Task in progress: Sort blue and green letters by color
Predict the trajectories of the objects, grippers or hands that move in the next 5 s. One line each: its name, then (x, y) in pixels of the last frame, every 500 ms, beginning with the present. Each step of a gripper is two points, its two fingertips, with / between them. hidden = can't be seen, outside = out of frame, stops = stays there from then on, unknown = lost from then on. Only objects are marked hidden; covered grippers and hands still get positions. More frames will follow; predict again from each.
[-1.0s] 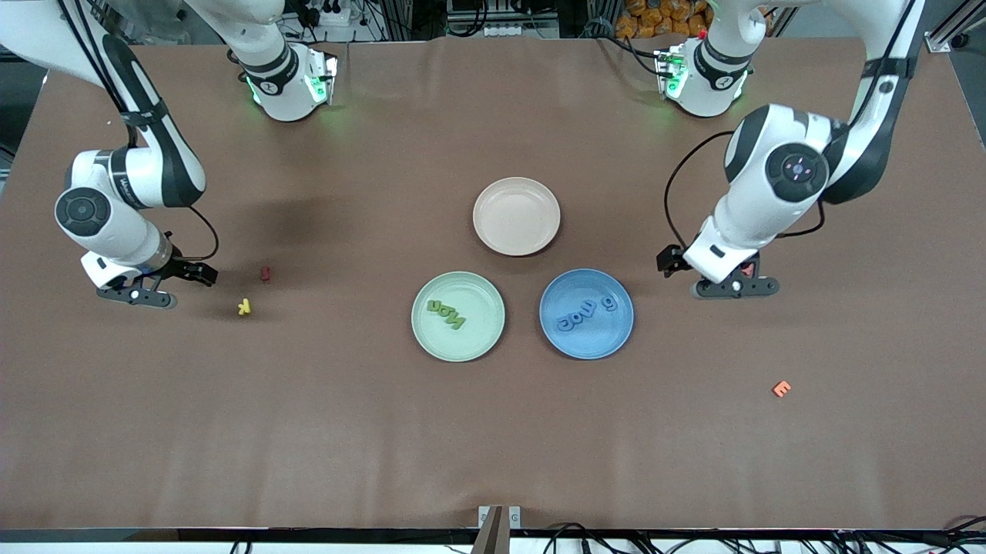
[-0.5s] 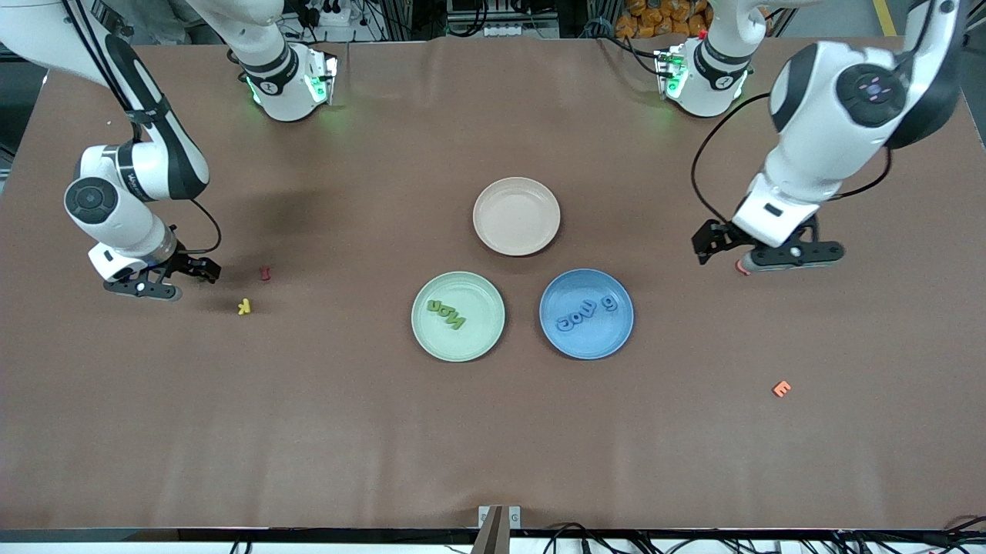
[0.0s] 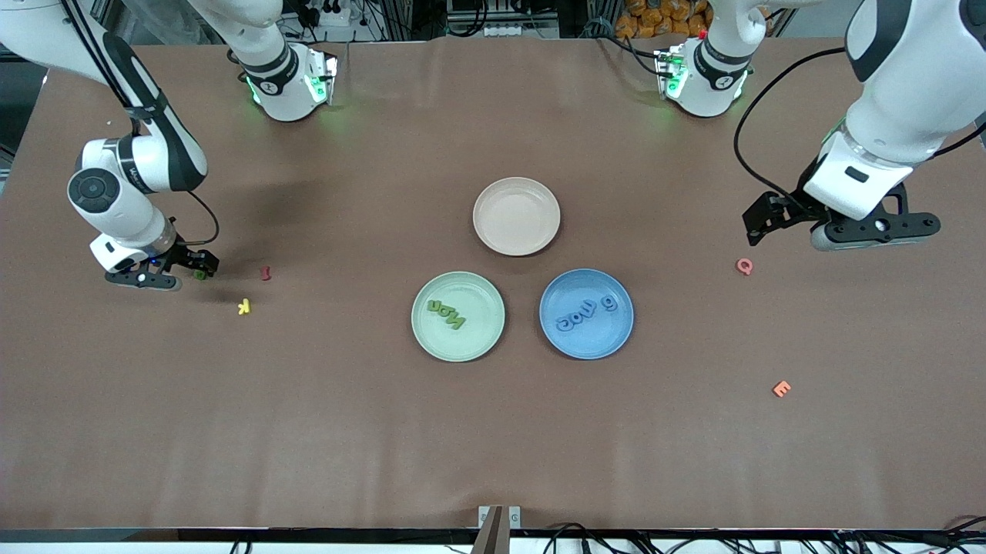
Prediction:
left gripper: (219, 260)/(211, 275) (222, 260)/(214, 277) (220, 262)/(214, 277) (218, 262)/(212, 279) (214, 263)/(209, 280) (212, 265)/(205, 282) (228, 274)/(219, 292) (290, 285)/(281, 300) (381, 286)/(372, 297) (450, 290)/(443, 298) (472, 303)/(465, 311)
right gripper: (746, 228)/(752, 245) (779, 199)/(784, 216) (806, 180)/(809, 194) (810, 177)/(815, 191) stops

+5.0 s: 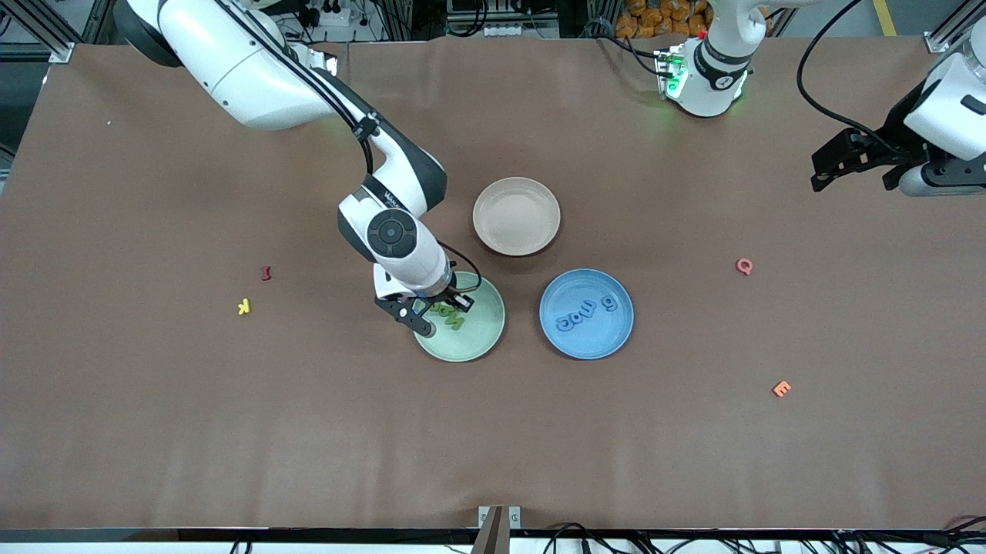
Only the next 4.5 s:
left gripper: (473, 302)/(467, 309) (446, 329)/(439, 340) (343, 367)/(337, 377) (217, 361)/(212, 373) (112, 320)/(108, 335) (89, 255)/(86, 266) (89, 147)/(85, 159) (120, 115)/(117, 128) (151, 166)/(149, 178) (172, 201)/(170, 213)

